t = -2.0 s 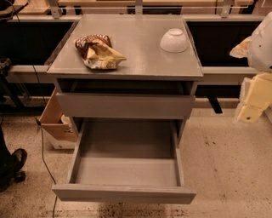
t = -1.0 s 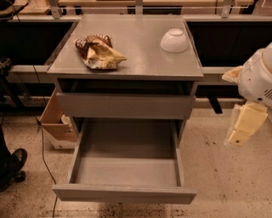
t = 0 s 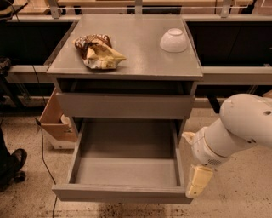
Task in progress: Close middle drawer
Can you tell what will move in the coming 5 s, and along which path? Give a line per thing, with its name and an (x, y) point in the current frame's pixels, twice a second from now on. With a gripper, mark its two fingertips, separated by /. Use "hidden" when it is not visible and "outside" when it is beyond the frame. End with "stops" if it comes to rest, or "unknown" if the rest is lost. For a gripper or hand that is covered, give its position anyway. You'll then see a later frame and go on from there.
grey drawer: (126, 162) (126, 162) (126, 162) (126, 162) (126, 162) (126, 162) (126, 162) (126, 162) (126, 162) (126, 156) (127, 149)
robot gripper: (182, 135)/(190, 196) (181, 138)/(187, 200) (180, 150)/(184, 212) (175, 157)/(178, 214) (170, 165)/(173, 216) (165, 170)/(166, 216) (160, 172)/(159, 216) (159, 168)/(155, 210) (155, 166)/(151, 198) (150, 163)/(147, 184) (146, 161)/(144, 171)

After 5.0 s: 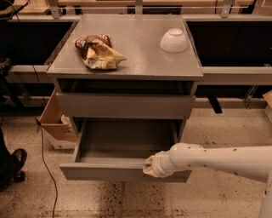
grey drawer: (127, 149) (127, 150) (127, 151) (127, 151) (127, 151) (127, 151) (127, 151) (127, 149) (127, 146) (127, 142) (128, 138)
robot gripper: (146, 161)/(144, 171) (144, 161)/(143, 171) (142, 160)/(141, 169) (144, 169)/(143, 177) (146, 178)/(145, 185) (148, 183)/(147, 189) (150, 180)/(150, 185) (151, 174)/(151, 178) (150, 168)/(150, 172) (147, 160)/(147, 164) (146, 155)/(145, 158)

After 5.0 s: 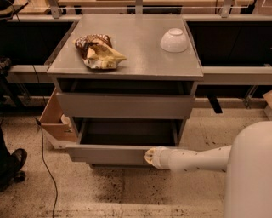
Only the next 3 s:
grey drawer: (128, 138) (128, 135) (128, 132) (128, 129) stops
robot gripper: (146, 155)/(145, 158) (147, 148)/(146, 152) (147, 143)/(147, 147) (145, 139)/(145, 143) (145, 138)/(144, 142) (146, 138)/(145, 142) (148, 148)/(148, 152)

